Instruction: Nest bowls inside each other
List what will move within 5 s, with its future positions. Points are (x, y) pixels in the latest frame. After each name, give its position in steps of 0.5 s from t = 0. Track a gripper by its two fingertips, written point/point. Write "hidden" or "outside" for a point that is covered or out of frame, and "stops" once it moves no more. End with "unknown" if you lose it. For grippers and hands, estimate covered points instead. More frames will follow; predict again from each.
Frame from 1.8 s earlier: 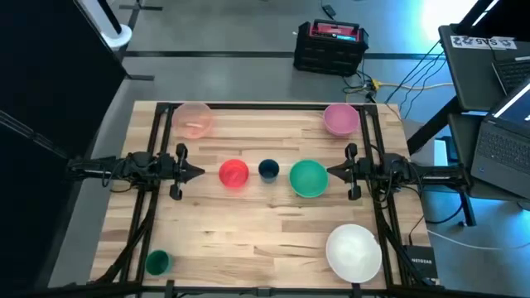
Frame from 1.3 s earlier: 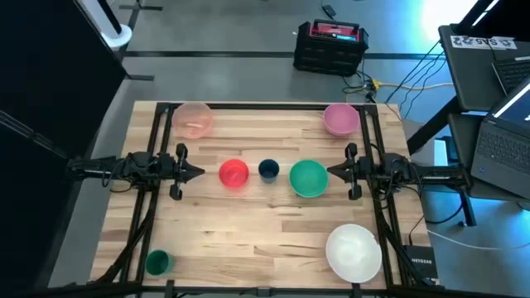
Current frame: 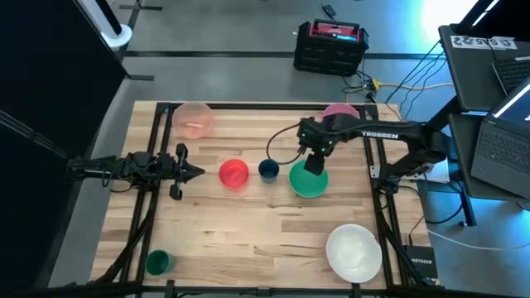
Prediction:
green bowl: (309, 178) (309, 178) (311, 171) (318, 134) (327, 111) (335, 109) (336, 112) (336, 118) (335, 123) (334, 117) (341, 117)
robot's right gripper: (313, 162)/(316, 155) (315, 167)/(318, 160) (319, 159)/(319, 158) (332, 128)/(332, 128) (345, 112)/(345, 112) (353, 110)/(353, 110) (354, 113)/(354, 113) (354, 115)/(354, 115) (348, 120)/(351, 120) (342, 118)/(351, 117) (341, 114)/(351, 113)

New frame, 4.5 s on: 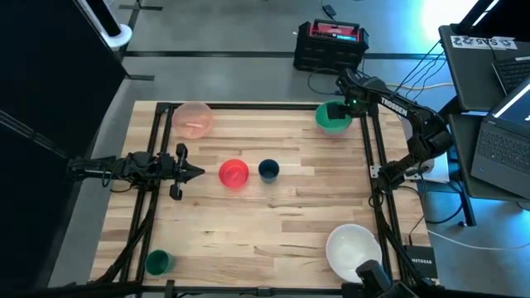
large white bowl: (354, 253) (354, 253) (354, 253) (354, 253) (354, 253) (354, 253) (354, 253) (353, 254) (343, 242) (324, 219) (305, 196)
robot's right gripper: (342, 118)/(351, 117) (342, 114)/(351, 113) (332, 123)/(339, 120) (329, 166)/(333, 158) (334, 203)/(333, 192) (352, 226)/(348, 214) (355, 232)/(353, 220) (349, 234)/(348, 227) (338, 227)/(338, 227) (317, 192)/(317, 192) (309, 175)/(309, 175)

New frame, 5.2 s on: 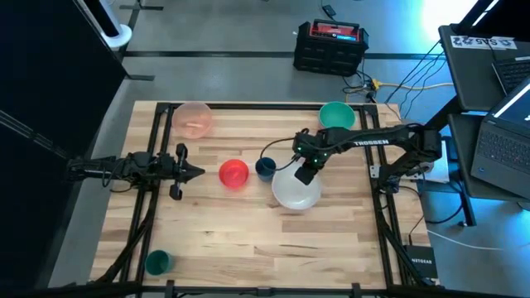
translucent peach bowl: (192, 120) (192, 120) (192, 120) (192, 120) (192, 120) (192, 120) (192, 120) (192, 120) (192, 120) (192, 120) (216, 119)
robot's left gripper: (205, 172)/(205, 172) (205, 172)/(205, 172) (205, 172)/(205, 172) (205, 172)/(205, 172) (205, 172)/(205, 172) (205, 172)/(205, 172) (204, 167)/(204, 167) (200, 126)/(202, 128) (206, 122)/(211, 125) (206, 126)/(211, 129) (212, 132)/(212, 132)
robot's right gripper: (308, 171)/(308, 171) (309, 174)/(311, 171) (303, 158)/(307, 152) (321, 130)/(328, 121) (305, 125)/(312, 118) (271, 124)/(276, 117) (281, 133)/(286, 126) (281, 134)/(286, 126) (288, 139)/(289, 128) (292, 134)/(294, 125) (298, 124)/(301, 114)

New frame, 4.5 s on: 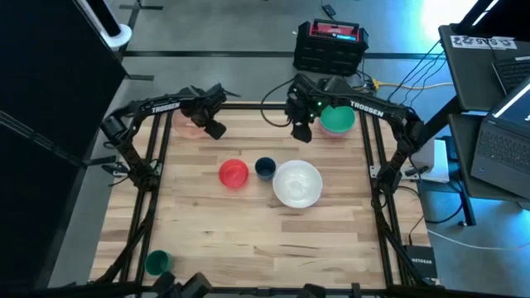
translucent peach bowl: (192, 120) (216, 119) (246, 128) (296, 168) (300, 175) (300, 180) (298, 182) stops
robot's left gripper: (206, 126)/(211, 129) (212, 132)/(212, 132) (249, 150)/(249, 150) (286, 194)/(286, 194) (288, 197)/(288, 197) (288, 193)/(287, 195) (288, 188)/(285, 196) (288, 190)/(283, 200) (260, 168)/(260, 180) (231, 163)/(232, 174) (228, 158)/(230, 168)
robot's right gripper: (292, 134)/(294, 125) (298, 124)/(301, 114) (319, 116)/(324, 107) (328, 119)/(333, 111) (330, 121)/(336, 112) (331, 121)/(336, 112) (331, 121)/(336, 112) (331, 122)/(336, 113) (324, 134)/(329, 125) (329, 128)/(335, 118) (331, 128)/(335, 119)

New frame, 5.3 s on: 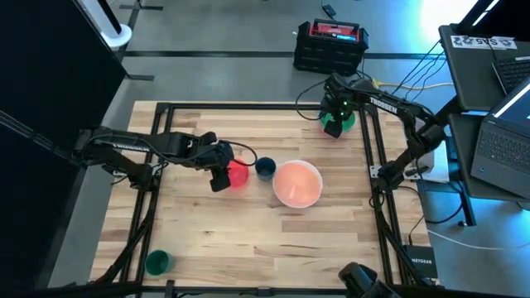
green bowl: (337, 118) (337, 118) (337, 117) (336, 119) (326, 137) (299, 172) (294, 177) (295, 173) (296, 177) stops
pink bowl: (337, 121) (337, 121) (336, 120) (334, 122) (326, 140) (299, 176) (294, 182) (296, 178) (296, 181) stops
robot's left gripper: (227, 158)/(230, 168) (227, 158)/(229, 167) (225, 157)/(227, 167) (224, 157)/(226, 167) (224, 157)/(226, 167) (223, 157)/(226, 167) (220, 157)/(223, 167) (220, 157)/(223, 167) (221, 157)/(224, 167) (235, 167)/(235, 178) (239, 182)/(237, 192)
robot's right gripper: (330, 130)/(334, 121) (328, 131)/(332, 123) (327, 135)/(330, 126) (326, 136)/(326, 135) (323, 159)/(323, 159) (302, 197)/(302, 197) (297, 203)/(297, 203) (302, 193)/(302, 193) (299, 200)/(299, 195) (301, 190)/(299, 176) (307, 174)/(307, 158)

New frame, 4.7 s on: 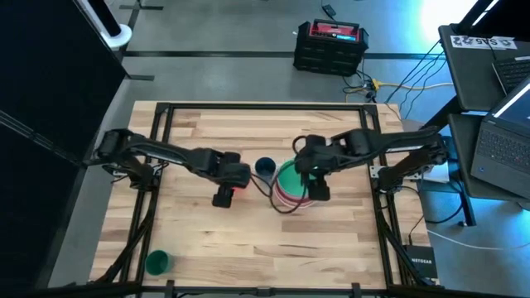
small red bowl: (234, 175) (237, 176) (236, 177) (259, 167) (287, 166) (300, 177) (298, 178) stops
robot's left gripper: (237, 176)/(236, 186) (240, 182)/(238, 191) (240, 188)/(240, 190) (248, 189)/(248, 189) (285, 182)/(285, 182) (290, 188)/(290, 188) (291, 187)/(289, 190) (282, 177)/(279, 185) (236, 210)/(235, 218) (172, 243)/(172, 252) (166, 249)/(164, 256)
robot's right gripper: (303, 183)/(302, 167) (308, 172)/(309, 156) (313, 169)/(314, 153) (326, 159)/(330, 144) (334, 165)/(340, 152) (336, 166)/(343, 154) (335, 165)/(341, 154) (335, 169)/(341, 157) (333, 168)/(338, 155) (331, 169)/(335, 155) (330, 174)/(333, 161)

